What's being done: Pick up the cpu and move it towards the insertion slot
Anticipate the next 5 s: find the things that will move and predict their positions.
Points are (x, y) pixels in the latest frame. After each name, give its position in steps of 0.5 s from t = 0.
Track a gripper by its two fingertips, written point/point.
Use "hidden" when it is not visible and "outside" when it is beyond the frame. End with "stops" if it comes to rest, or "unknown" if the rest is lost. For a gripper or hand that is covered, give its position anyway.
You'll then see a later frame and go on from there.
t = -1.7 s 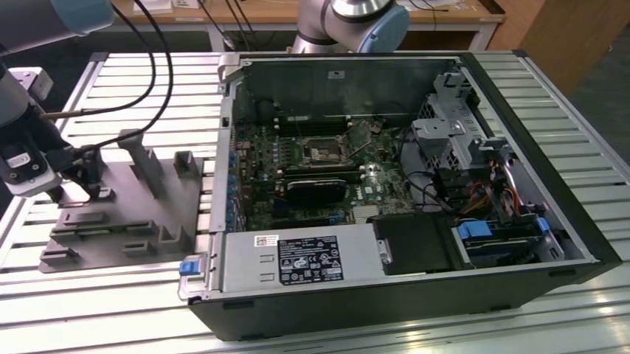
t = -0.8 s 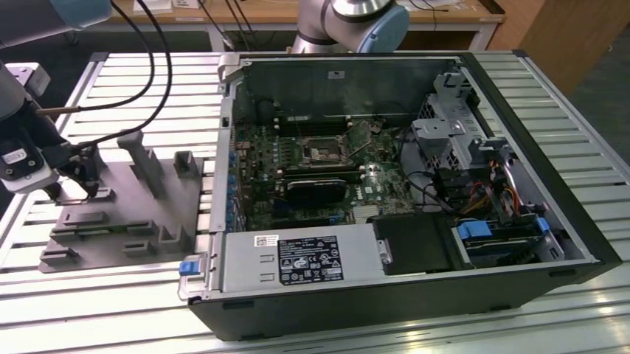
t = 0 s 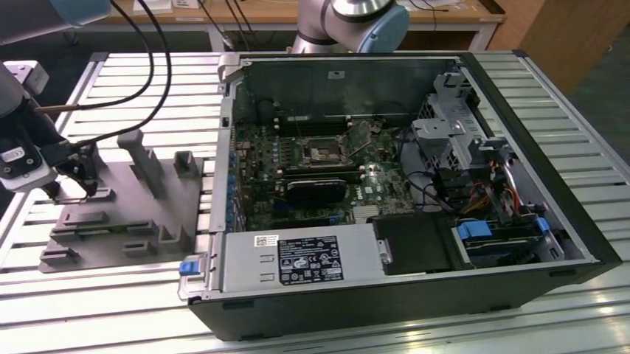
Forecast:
square silver CPU: (71, 191) (70, 190) (69, 188) (68, 187) (67, 186) (66, 185) (65, 184) stops

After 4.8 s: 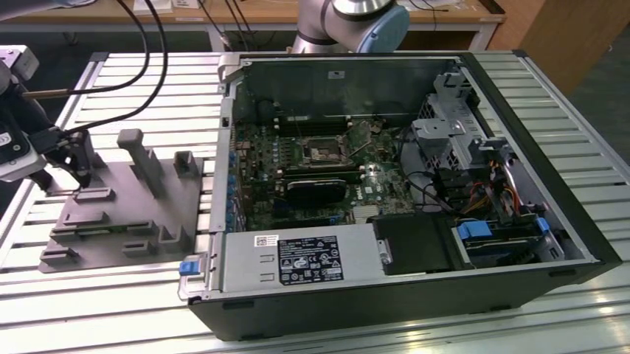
square silver CPU: (63, 181) (62, 180) (61, 179) (59, 177) (58, 176) (57, 175) (55, 173) (54, 172) (53, 171) stops
gripper: (86, 183)/(53, 185) (85, 182)/(52, 184) (84, 181)/(51, 183) (83, 179)/(49, 181) (81, 177)/(48, 180) (80, 176)/(46, 178) (79, 175)/(45, 177) (78, 173)/(44, 176) (77, 172)/(43, 174) stops

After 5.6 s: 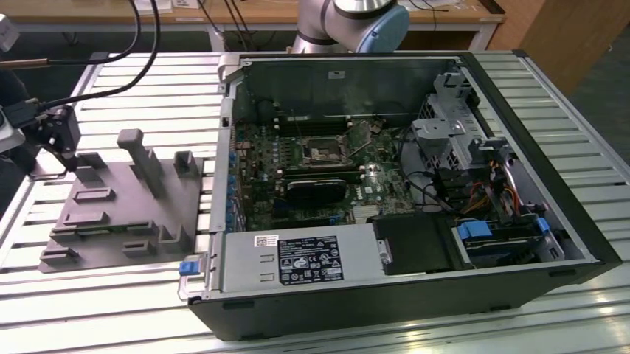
square silver CPU: (48, 165) (46, 163) (44, 161) (41, 158) (38, 155) (34, 152) (30, 148) (27, 145) (23, 141) (19, 137) (16, 133)
gripper: (72, 167)/(38, 169) (70, 164)/(35, 167) (69, 162)/(33, 165) (67, 160)/(31, 162) (64, 157)/(28, 159) (61, 153)/(24, 155) (58, 149)/(20, 152) (55, 146)/(17, 148) (52, 143)/(14, 145) (50, 140)/(11, 142) (45, 134)/(5, 136)

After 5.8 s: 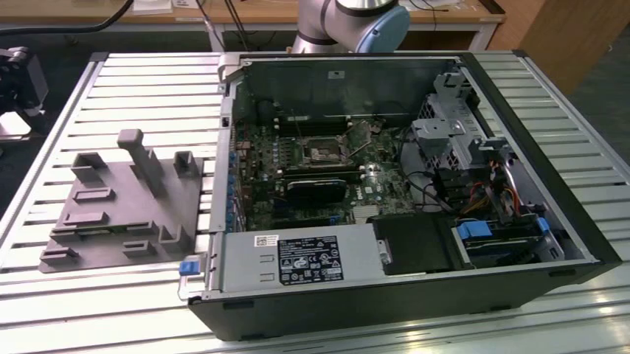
square silver CPU: (10, 126) (4, 119) (1, 112) (0, 104) (0, 100) (0, 96) (0, 91) (1, 89) (3, 89) (7, 88) (12, 88)
gripper: (40, 128)/outside (36, 123)/outside (29, 116)/outside (21, 105)/outside (12, 94)/outside (13, 93)/outside (23, 93)/outside (28, 93)/outside (34, 92)/outside (40, 92)/outside (45, 92)/(1, 94)

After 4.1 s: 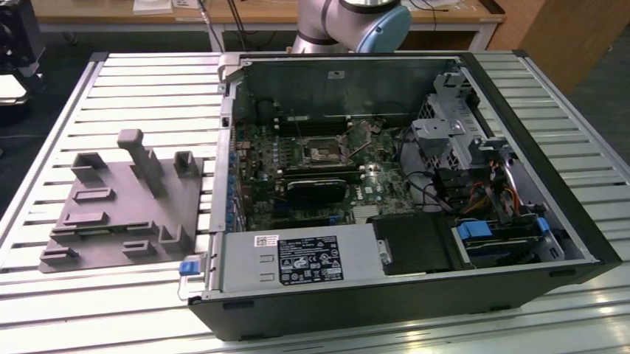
square silver CPU: (3, 88) (8, 88) (13, 88) (19, 88) (26, 88) (34, 88) (43, 88) (52, 88) (59, 88) (66, 88) (74, 87)
gripper: (36, 92)/outside (41, 92)/outside (46, 92)/(2, 94) (51, 92)/(7, 94) (58, 92)/(14, 93) (66, 92)/(22, 93) (74, 91)/(31, 93) (82, 91)/(39, 93) (90, 91)/(47, 92) (98, 91)/(55, 92) (105, 91)/(62, 92)

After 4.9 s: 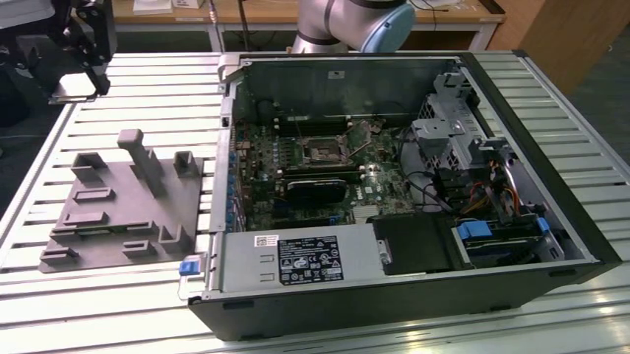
square silver CPU: (73, 88) (80, 87) (88, 87) (95, 86) (104, 86) (112, 85) (121, 85) (129, 84) (138, 84) (146, 84) (152, 84)
gripper: (104, 91)/(61, 92) (111, 90)/(68, 92) (117, 90)/(75, 92) (124, 90)/(82, 92) (130, 90)/(88, 91) (139, 90)/(97, 91) (148, 89)/(107, 91) (156, 89)/(115, 91) (165, 89)/(124, 90) (173, 89)/(132, 90) (181, 89)/(140, 90)

